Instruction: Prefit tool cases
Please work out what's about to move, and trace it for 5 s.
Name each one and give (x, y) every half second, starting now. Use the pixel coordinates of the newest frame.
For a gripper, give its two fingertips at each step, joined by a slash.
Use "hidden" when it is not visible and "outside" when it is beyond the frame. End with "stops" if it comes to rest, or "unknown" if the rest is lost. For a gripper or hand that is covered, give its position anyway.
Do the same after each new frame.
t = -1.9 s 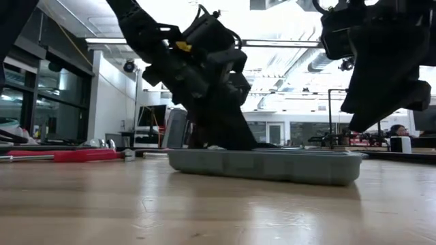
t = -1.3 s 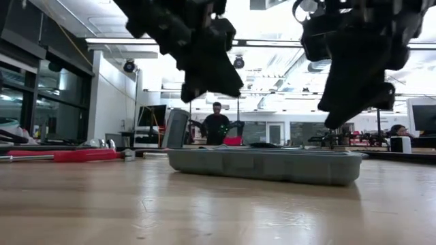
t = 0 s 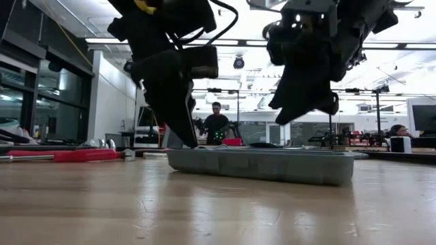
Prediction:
gray plastic tool case: (263, 166) (276, 166) (289, 167) (298, 167) (307, 167) (315, 167) (320, 168) (329, 157) (321, 111) (300, 109) (305, 117)
robot's left gripper: (194, 148)/(192, 146) (175, 152)/(176, 149) (214, 132)/(221, 123) (179, 140)/(185, 135) (194, 160)/(201, 154) (208, 155)/(215, 145) (191, 98)/(197, 83) (172, 99)/(177, 85) (163, 110)/(168, 98) (161, 110)/(166, 98) (186, 95)/(192, 83)
robot's right gripper: (275, 112)/(280, 123) (245, 110)/(247, 119) (241, 124)/(239, 129) (233, 146)/(232, 147) (233, 158)/(232, 159) (252, 191)/(250, 190) (254, 195)/(254, 194) (260, 165)/(260, 167) (240, 98)/(242, 105) (234, 93)/(236, 100) (243, 107)/(245, 113)

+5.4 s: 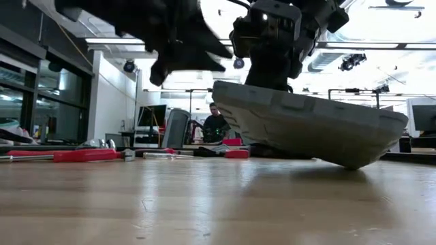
gray plastic tool case: (310, 123) (329, 159) (332, 166) (332, 166) (332, 166) (331, 166) (331, 166) (332, 166) (346, 167) (368, 167) (375, 167)
red bit holder: hidden (236, 105) (215, 124) (189, 148) (174, 162) stops
robot's left gripper: (226, 72)/(232, 61) (222, 101)/(224, 99) (141, 96)/(141, 95) (129, 95)/(130, 94) (134, 100)/(135, 98) (169, 110)/(169, 109) (182, 111)/(182, 110) (183, 112)/(183, 111) (184, 112)/(185, 112) (182, 116)/(182, 115) (182, 117)/(182, 116)
robot's right gripper: (241, 106)/(243, 112) (236, 105)/(238, 110) (216, 119)/(218, 124) (176, 152)/(179, 156) (189, 132)/(196, 146) (290, 126)/(289, 137) (311, 155)/(308, 158) (322, 190)/(316, 187) (341, 192)/(328, 188) (376, 196)/(357, 190) (374, 194)/(367, 192)

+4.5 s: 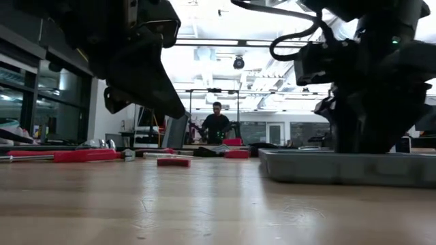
gray plastic tool case: (368, 167) (375, 167) (359, 164) (343, 161) (330, 160) (330, 164) stops
robot's left gripper: (182, 116)/(182, 115) (182, 117)/(182, 116) (231, 75)/(232, 74) (258, 69)/(259, 68) (239, 108)/(239, 108) (241, 105)/(241, 105) (239, 120)/(243, 113) (221, 127)/(234, 106) (207, 103)/(217, 86) (185, 116)/(191, 102) (181, 119)/(187, 106)
robot's right gripper: (376, 196)/(357, 190) (374, 194)/(367, 192) (339, 156)/(336, 156) (296, 119)/(296, 121) (271, 91)/(271, 91) (296, 106)/(296, 106) (298, 116)/(298, 116) (276, 118)/(270, 125) (279, 121)/(271, 123) (284, 139)/(273, 140) (290, 174)/(277, 172)

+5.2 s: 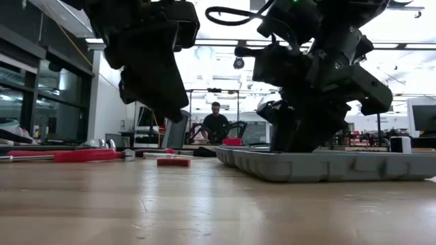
gray plastic tool case: (330, 164) (341, 163) (346, 162) stops
red bit holder: hidden (279, 125) (279, 118) (247, 138) (234, 154) (232, 161) stops
robot's left gripper: (180, 121)/(185, 107) (175, 124)/(180, 112) (174, 126)/(179, 116) (152, 135)/(156, 127) (141, 130)/(147, 121) (139, 131)/(145, 123) (130, 134)/(135, 127) (128, 133)/(132, 127) stops
robot's right gripper: (291, 178)/(279, 175) (280, 167)/(279, 166) (274, 127)/(274, 127) (240, 148)/(240, 148) (229, 161)/(229, 160) (224, 163)/(227, 163) (224, 153)/(226, 155) (230, 137)/(231, 143) (237, 160)/(236, 166) (243, 179)/(241, 179) (244, 182)/(243, 183)

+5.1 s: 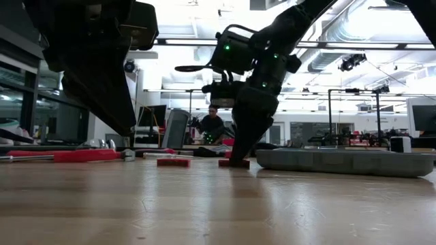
gray plastic tool case: (346, 162) (346, 162) (346, 162) (346, 162) (346, 162) (346, 162) (348, 162) (354, 162) stops
red bit holder: (234, 163) (234, 163) (234, 163) (234, 163) (235, 163) (235, 163) (237, 163) (243, 162) (240, 148) (264, 117) (318, 123)
robot's left gripper: (127, 134)/(132, 127) (127, 134)/(132, 127) (127, 134)/(132, 128) (127, 133)/(133, 127) (127, 133)/(133, 127) (126, 134)/(131, 127) (126, 133)/(132, 127) (127, 133)/(132, 127) (125, 134)/(131, 129) (139, 131)/(146, 126) (237, 121)/(247, 113)
robot's right gripper: (244, 182)/(243, 182) (245, 175)/(244, 178) (245, 163)/(244, 168) (235, 170)/(232, 173) (246, 184)/(241, 183) (250, 187)/(248, 185) (248, 184)/(247, 183) (247, 164)/(247, 164) (239, 152)/(240, 153) (258, 108)/(259, 111) (326, 131)/(328, 133)

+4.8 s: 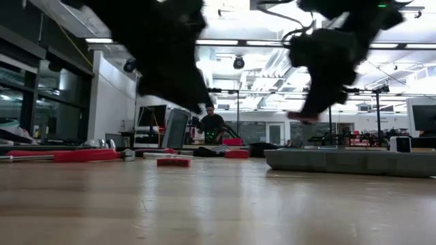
gray plastic tool case: (356, 162) (356, 162) (337, 161) (336, 165) (332, 166) stops
red bit holder: (303, 116) (339, 132) (354, 130) (349, 121) (333, 111) (334, 123) (325, 127) (324, 143) (325, 148) (324, 150) (324, 152)
robot's left gripper: (204, 113)/(213, 105) (271, 115)/(277, 108) (283, 155)/(286, 156) (263, 174)/(266, 173) (266, 125)/(266, 125) (242, 149)/(242, 149) (249, 143)/(249, 143) (249, 143)/(249, 143) (248, 143)/(248, 143) (297, 105)/(297, 105) (305, 141)/(305, 141)
robot's right gripper: (303, 119)/(304, 122) (340, 136)/(342, 138) (360, 133)/(362, 136) (351, 127)/(352, 130) (326, 113)/(327, 118) (336, 127)/(335, 132) (320, 121)/(319, 125) (323, 147)/(321, 150) (326, 162)/(323, 163) (327, 167)/(324, 169) (330, 169)/(327, 170)

